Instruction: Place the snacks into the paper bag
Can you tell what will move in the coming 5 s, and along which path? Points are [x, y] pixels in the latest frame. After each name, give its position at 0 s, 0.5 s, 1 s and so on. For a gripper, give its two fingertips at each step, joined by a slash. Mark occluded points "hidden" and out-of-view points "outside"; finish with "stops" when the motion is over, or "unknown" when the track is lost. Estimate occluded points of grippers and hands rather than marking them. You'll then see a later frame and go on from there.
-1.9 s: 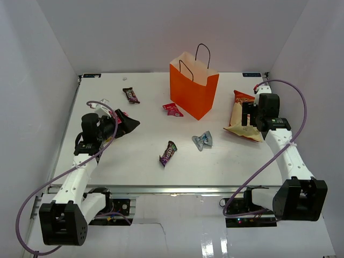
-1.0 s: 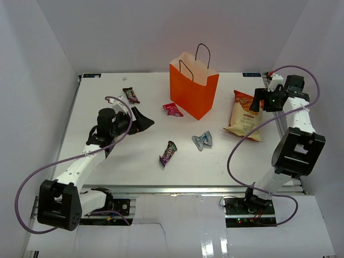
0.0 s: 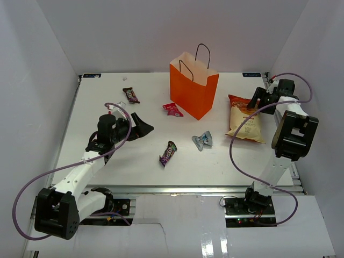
orange and cream chips bag: [245, 119] [237, 133] [236, 133] [236, 133] [238, 132] [243, 122] [240, 124] [234, 134] [231, 136] [219, 137] [212, 145]
robot's left gripper: [142, 131]/[153, 127] [144, 132]/[155, 129] [147, 133]/[158, 130] [149, 133]/[160, 130] [151, 134]/[162, 131] [155, 129]/[165, 126] [184, 121]/[194, 122] [202, 117]/[210, 122] [208, 127]/[210, 128] [206, 131]/[206, 131] [197, 138]/[197, 138]
robot's right gripper: [248, 107]/[260, 111] [240, 119]/[251, 124] [241, 110]/[253, 114] [239, 114]/[251, 117] [240, 116]/[243, 117] [246, 101]/[246, 101] [239, 106]/[239, 106] [228, 120]/[228, 119] [223, 121]/[223, 121] [219, 127]/[223, 118] [223, 130]/[224, 110]

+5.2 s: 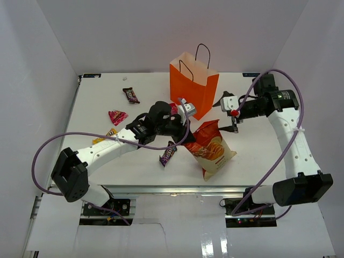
orange and cream chips bag: [210, 149] [207, 145] [203, 141] [199, 135] [192, 103] [191, 49] [196, 34] [204, 60] [200, 90] stops
robot's left gripper: [196, 140]/[196, 140] [195, 136]/[195, 136] [193, 133]/[193, 133] [184, 110]/[192, 120] [150, 95]/[164, 102] [136, 107]/[152, 111] [147, 117]/[161, 120] [149, 120]/[163, 123] [156, 129]/[171, 132] [161, 146]/[177, 149] [163, 154]/[172, 156]
robot's right gripper: [215, 129]/[212, 107] [203, 136]/[197, 116] [200, 130]/[199, 126] [198, 125]/[198, 121] [195, 100]/[195, 96] [207, 23]/[208, 21] [211, 29]/[212, 27] [215, 48]/[217, 47] [210, 55]/[223, 48] [220, 109]/[231, 95] [217, 146]/[224, 134]

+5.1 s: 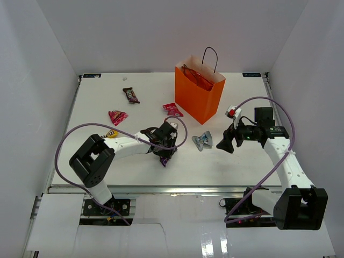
purple M&M's packet: [168, 154] [177, 150] [185, 147] [190, 140] [201, 93] [204, 60] [199, 61] hidden hidden hidden hidden
robot's left gripper: [164, 154]/[171, 156] [179, 150]/[180, 150] [188, 146]/[189, 147] [184, 141]/[194, 145] [167, 124]/[181, 130] [157, 133]/[172, 135] [155, 133]/[170, 134] [151, 135]/[166, 133] [123, 130]/[134, 119] [113, 115]/[124, 107] [112, 114]/[120, 109]
robot's right gripper: [216, 146]/[224, 134] [202, 144]/[208, 137] [186, 134]/[193, 134] [188, 134]/[188, 134] [206, 70]/[207, 70] [208, 55]/[208, 54] [196, 50]/[197, 49] [192, 62]/[203, 51] [212, 117]/[218, 104] [211, 147]/[215, 135] [210, 148]/[214, 136]

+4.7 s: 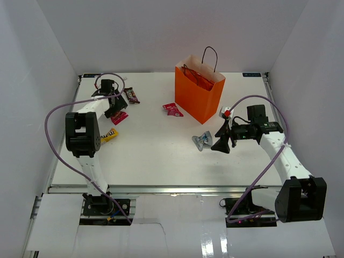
pink-red snack packet: [117, 117] [119, 118] [130, 121] [152, 129] [165, 139] [166, 140] [167, 138] [171, 132] [181, 109] [193, 77] [202, 63]
robot's left gripper: [112, 115]/[124, 108] [114, 113]/[118, 111] [128, 121]/[130, 120] [161, 135]/[163, 135] [166, 137]/[168, 137] [167, 138]/[168, 138] [168, 137]/[169, 137] [167, 135]/[171, 136] [155, 123]/[164, 126] [145, 130]/[157, 129] [144, 133]/[155, 132]
robot's right gripper: [211, 148]/[215, 136] [208, 151]/[209, 138] [198, 152]/[197, 138] [169, 138]/[177, 127] [164, 129]/[175, 126] [165, 129]/[174, 130] [166, 132]/[169, 133] [169, 130]/[169, 130] [187, 90]/[187, 89] [196, 59]/[196, 59] [201, 57]/[201, 56]

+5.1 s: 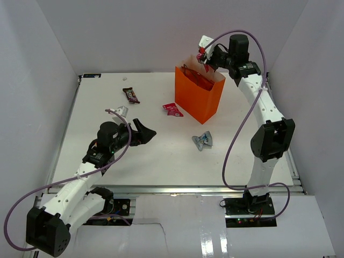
pink-red snack packet: [203, 62] [201, 73] stops
brown and purple candy packet: [131, 96] [131, 96] [131, 96] [131, 96] [133, 99] [140, 112] [161, 128] [163, 131] [163, 131] [186, 91] [203, 56]
robot's left gripper: [144, 133]/[155, 132] [145, 131]/[157, 129] [135, 117]/[146, 107] [124, 106]/[134, 95] [129, 100]/[133, 97] [138, 113]/[139, 112] [159, 129]/[159, 129] [163, 132]/[164, 132] [163, 132]/[166, 132] [149, 126]/[160, 128] [134, 132]/[148, 130]
robot's right gripper: [201, 58]/[201, 57] [198, 67]/[202, 58] [213, 78]/[221, 65] [213, 124]/[218, 114] [212, 127]/[217, 116] [208, 135]/[210, 122] [175, 136]/[183, 130] [164, 126]/[171, 124] [164, 123]/[165, 123] [183, 88]/[183, 87] [203, 51]/[204, 50]

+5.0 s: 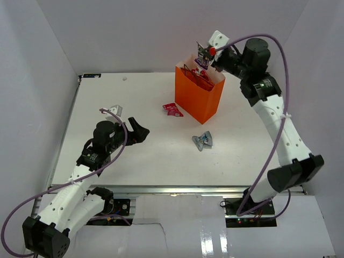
yellow M&M's packet: hidden hidden hidden [105, 137] [111, 136] [135, 130] [161, 135] [173, 140] [176, 140] [183, 113] [200, 70]
robot's left gripper: [134, 132]/[148, 130] [128, 138]/[143, 134] [117, 144]/[129, 133] [109, 147]/[114, 132] [109, 139]/[110, 134] [125, 128]/[127, 125] [166, 140]/[167, 140] [177, 146]/[178, 147] [178, 143]/[180, 144] [173, 131]/[180, 140] [164, 131]/[174, 138]
robot's right gripper: [203, 51]/[204, 50] [205, 68]/[206, 66] [214, 68]/[225, 55] [211, 112]/[217, 99] [210, 123]/[214, 109] [201, 134]/[201, 121] [173, 128]/[180, 122] [169, 127]/[175, 128] [172, 130]/[172, 130] [174, 111]/[174, 111] [205, 48]/[205, 48]

